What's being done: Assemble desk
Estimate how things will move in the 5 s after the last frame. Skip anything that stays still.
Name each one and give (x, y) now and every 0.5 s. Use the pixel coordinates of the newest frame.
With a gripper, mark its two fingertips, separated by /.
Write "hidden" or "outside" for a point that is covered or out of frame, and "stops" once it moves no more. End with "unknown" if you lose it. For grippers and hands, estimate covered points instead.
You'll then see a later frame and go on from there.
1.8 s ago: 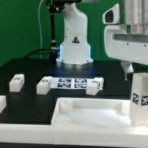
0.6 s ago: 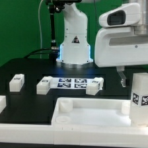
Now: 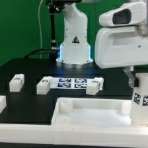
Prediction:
gripper: (138, 86)/outside (136, 86)/outside (134, 86)/outside (139, 85)/outside (141, 85)/outside (134, 83)/outside (129, 85)/outside (130, 86)/outside (131, 87)/outside (139, 86)/outside (137, 86)/outside

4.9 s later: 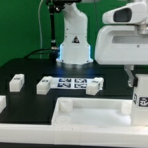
gripper: (137, 86)/outside (136, 86)/outside (140, 85)/outside (140, 85)/outside (132, 84)/outside (133, 85)/outside (130, 86)/outside (131, 87)/outside (138, 87)/outside (136, 86)/outside (134, 85)/outside

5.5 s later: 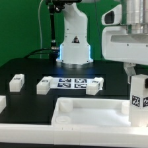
white desk leg: (140, 102) (141, 102) (141, 102) (141, 102) (141, 102) (140, 102) (138, 102) (136, 101) (131, 100) stops
white square desk top: (100, 115) (100, 115) (100, 115) (100, 115) (100, 115) (100, 115) (98, 114) (97, 114) (94, 113) stops
gripper: (136, 84)/outside (133, 83)/outside (131, 85)/outside (130, 87)/outside (130, 89)/outside (134, 89)/outside (137, 88)/outside (133, 88)/outside (122, 86)/(137, 88) (119, 79)/outside (107, 70)/(136, 71)

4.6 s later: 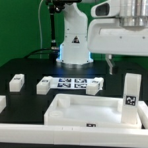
gripper: (117, 74)/(147, 77) (107, 70)/(136, 72) (104, 65)/(133, 66) (99, 63)/(124, 64) (84, 76)/(107, 78) (82, 81)/(104, 83) (76, 82)/(97, 84) (74, 81)/(94, 84) (75, 81)/(95, 83) (78, 84)/(98, 86) (80, 87)/(100, 90)

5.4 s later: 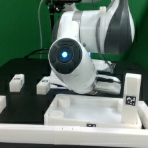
white desk leg: (94, 86) (93, 86) (88, 78) (84, 71) (81, 65) (77, 66) (74, 67) (67, 74) (57, 81) (55, 83) (57, 85)
gripper: (82, 88)/(98, 90) (86, 88)/(95, 89) (80, 75)/(90, 74) (76, 78)/(86, 77) (73, 65)/(85, 64) (69, 62)/(81, 61) (65, 46)/(79, 45) (56, 55)/(70, 55) (48, 58)/(62, 59) (48, 60)/(62, 61) (49, 62)/(63, 63)

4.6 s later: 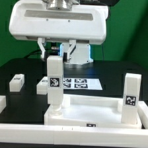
white desk leg: (55, 84) (57, 86) (57, 89) (57, 92) (57, 92) stops
gripper: (48, 60)/(62, 61) (51, 63)/(65, 64) (50, 67)/(64, 68) (51, 71)/(65, 72) (51, 71)/(65, 72) (42, 68)/(72, 71) (40, 60)/(71, 62) (46, 67)/(76, 67) (48, 77)/(78, 76) (41, 78)/(72, 77) (50, 78)/(64, 77)

